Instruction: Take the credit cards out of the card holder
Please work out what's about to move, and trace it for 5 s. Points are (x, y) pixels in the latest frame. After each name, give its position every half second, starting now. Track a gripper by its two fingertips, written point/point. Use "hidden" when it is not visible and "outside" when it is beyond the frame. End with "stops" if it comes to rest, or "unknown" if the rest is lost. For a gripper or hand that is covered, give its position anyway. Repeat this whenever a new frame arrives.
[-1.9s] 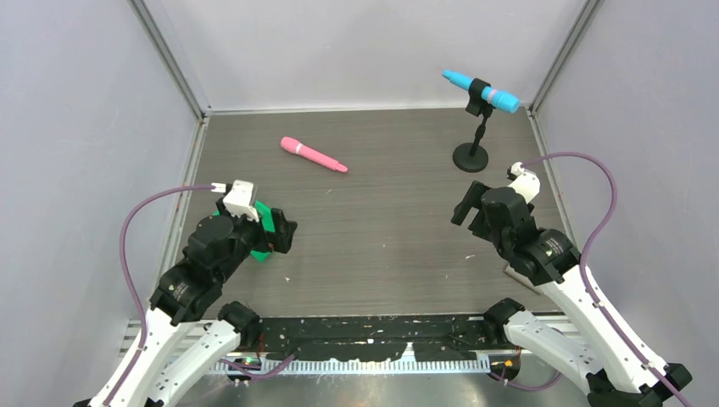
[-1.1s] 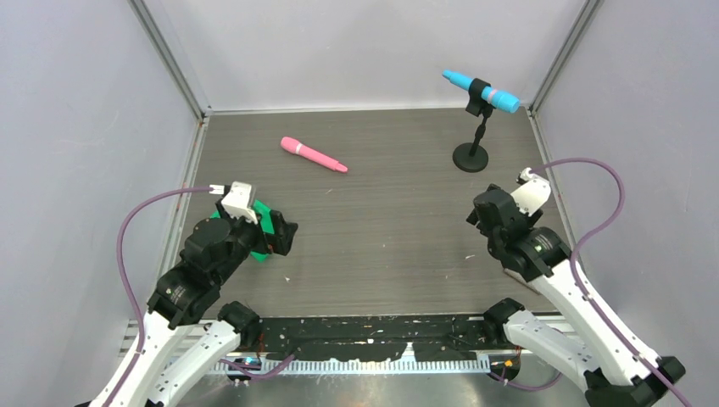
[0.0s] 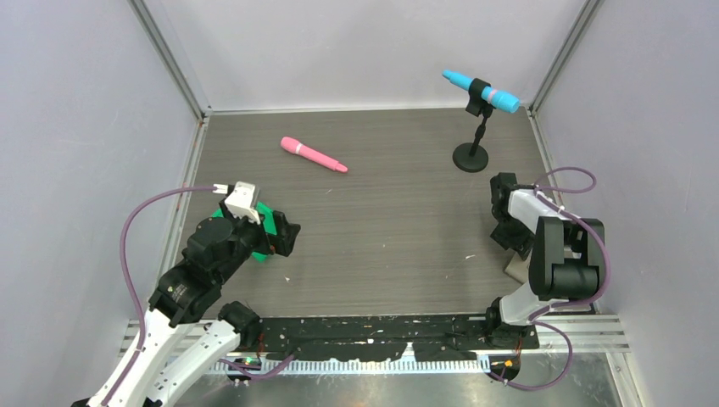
grey card holder: (528, 271) (526, 268) (515, 263) (488, 258) (429, 259) (389, 266) (389, 266) (389, 266) (390, 268) (395, 273) (397, 272)
robot's left gripper: (267, 216)/(300, 224) (266, 215)/(300, 224) (268, 217)/(301, 226) (268, 217)/(302, 226) (266, 218)/(300, 226) (271, 225)/(303, 234) (324, 239)/(347, 247) (360, 251)/(376, 256) (372, 265)/(381, 267) (378, 279)/(381, 280) (377, 284)/(383, 284)
robot's right gripper: (508, 248)/(526, 259) (509, 249)/(519, 255) (513, 251)/(514, 251) (476, 235)/(477, 235) (398, 252)/(399, 252) (370, 265)/(390, 259) (395, 270)/(416, 270) (397, 270)/(415, 273) (399, 271)/(417, 276) (402, 271)/(418, 278) (406, 271)/(407, 272)

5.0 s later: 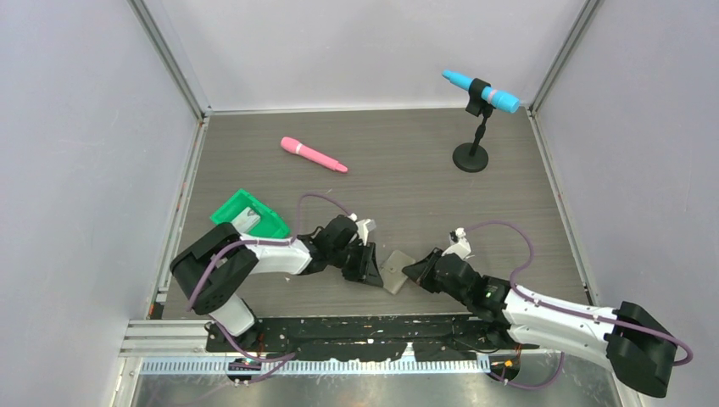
robot's left gripper: (377, 283)/(383, 284) (377, 263)/(389, 266) (378, 269)/(390, 273) (381, 271)/(393, 275) (384, 271)/(391, 273) (383, 269)/(384, 269) (379, 269)/(379, 270) (381, 267)/(382, 267) (380, 268)/(380, 268) (376, 267)/(377, 267) (366, 268)/(366, 269)
robot's right gripper: (405, 271)/(407, 271) (402, 269)/(403, 269) (402, 269)/(403, 270) (401, 270)/(402, 271) (400, 271)/(401, 271) (399, 270)/(400, 271) (405, 263)/(414, 265) (395, 266)/(420, 267) (391, 270)/(417, 271) (404, 267)/(427, 269) (419, 263)/(439, 266)

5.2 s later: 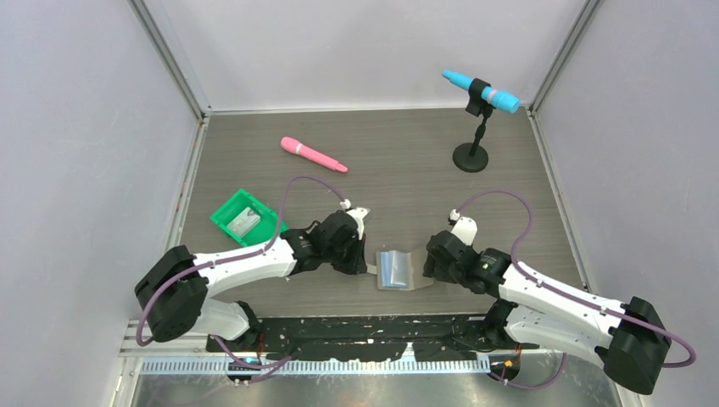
robot's right gripper: (426, 267)/(445, 270) (421, 255)/(439, 258) (398, 248)/(412, 249) (385, 262)/(401, 264) (388, 268)/(406, 270) (403, 265)/(420, 267) (421, 272)/(436, 274) (427, 275)/(436, 277) (425, 269)/(436, 271) (411, 256)/(424, 258) (384, 263)/(402, 264)

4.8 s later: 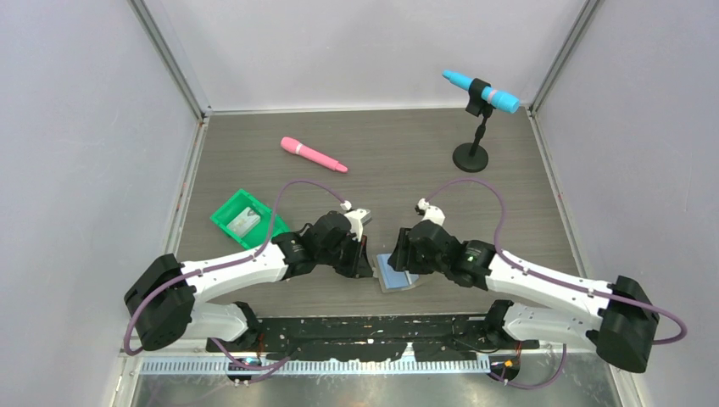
robot's left gripper: (371, 273)/(372, 273) (371, 273)/(371, 273) (369, 272)/(370, 273) (368, 271)/(369, 272) (368, 271)/(369, 271) (366, 271)/(367, 271) (361, 273)/(362, 274) (370, 266)/(376, 268) (393, 270)/(397, 270) stops
robot's right gripper: (389, 261)/(405, 262) (384, 268)/(406, 268) (386, 270)/(406, 269) (395, 267)/(415, 265) (398, 267)/(417, 265) (407, 266)/(427, 264) (416, 268)/(432, 267) (413, 266)/(426, 266) (420, 275)/(430, 275) (415, 274)/(422, 275) (413, 275)/(419, 275)

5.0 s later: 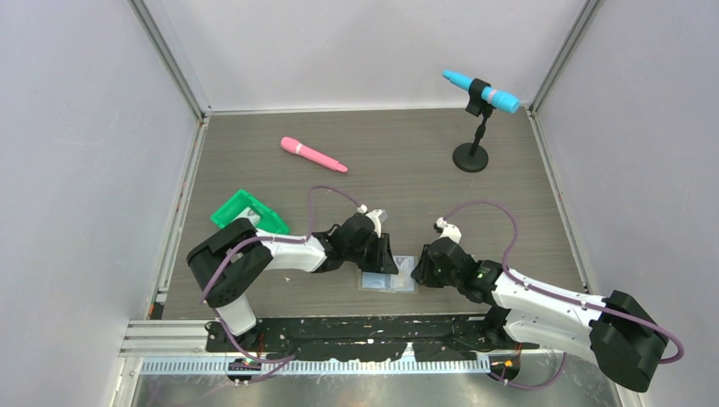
robot's right gripper: (413, 275)/(419, 275) (412, 275)/(418, 276) (413, 276)/(418, 277) (408, 265)/(412, 266) (400, 262)/(403, 263) (402, 270)/(405, 271) stops

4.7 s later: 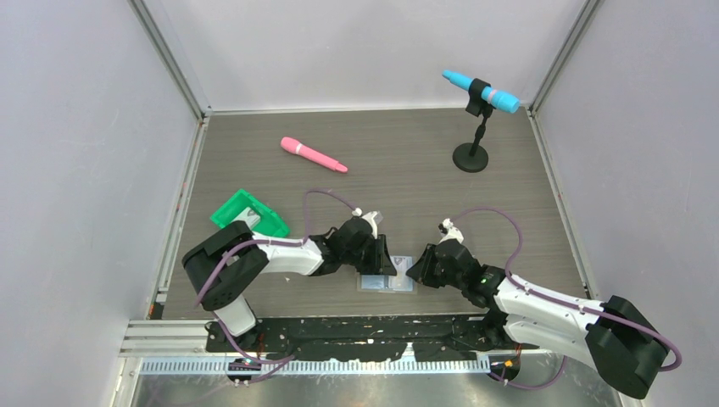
white credit card: (399, 273) (399, 273) (392, 271) (383, 269) (371, 270) (371, 281) (374, 284) (373, 260) (370, 228) (368, 222) (360, 217)
robot's left gripper: (390, 273)/(396, 272) (391, 273)/(392, 273) (386, 270)/(386, 270) (376, 267)/(377, 267) (362, 268)/(362, 268) (363, 279)/(363, 279) (368, 284)/(368, 284) (345, 242)/(361, 245) (351, 235)/(365, 235) (357, 233)/(359, 233) (356, 229)/(356, 229)
robot's right gripper: (408, 273)/(410, 273) (408, 272)/(411, 273) (409, 272)/(411, 272) (411, 271)/(414, 272) (400, 253)/(408, 251) (384, 269)/(394, 256) (380, 276)/(382, 273) (383, 250)/(383, 249) (380, 220)/(381, 220) (380, 217)/(381, 217) (379, 217)/(387, 219)

